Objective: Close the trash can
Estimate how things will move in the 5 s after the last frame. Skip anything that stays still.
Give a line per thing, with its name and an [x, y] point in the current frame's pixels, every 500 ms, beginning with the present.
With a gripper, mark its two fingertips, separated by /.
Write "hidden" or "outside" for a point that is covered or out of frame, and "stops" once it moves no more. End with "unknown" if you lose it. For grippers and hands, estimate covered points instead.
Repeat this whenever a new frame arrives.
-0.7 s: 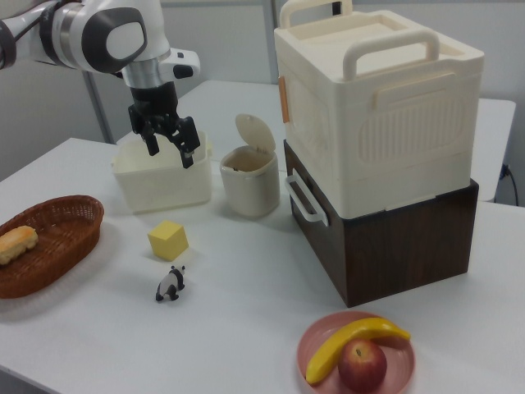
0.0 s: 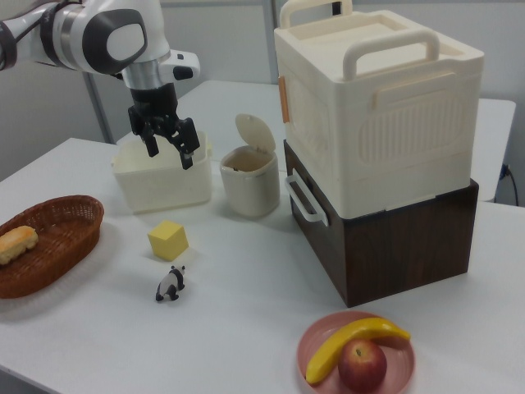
gripper: [188, 167]/[157, 156] [188, 167]/[157, 156] [189, 167]/[158, 156] [188, 169]/[157, 158] [193, 168]/[164, 158] [202, 152]/[194, 149] [206, 114]/[200, 112] [226, 101]/[219, 100] [246, 106]/[238, 105] [256, 107]/[250, 106] [255, 108]/[255, 108]

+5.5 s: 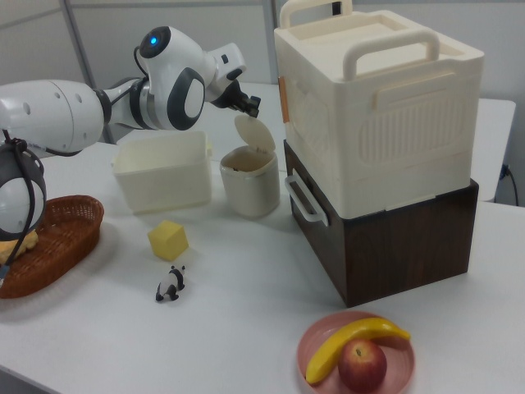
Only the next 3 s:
cream trash can lid: [254, 134] [250, 149] [248, 158] stops
gripper: [256, 115]/[256, 115] [255, 144]/[255, 144] [252, 164]/[252, 164] [252, 165]/[251, 165] [247, 165]/[247, 165] [206, 166]/[195, 163] [192, 160]/[161, 154]

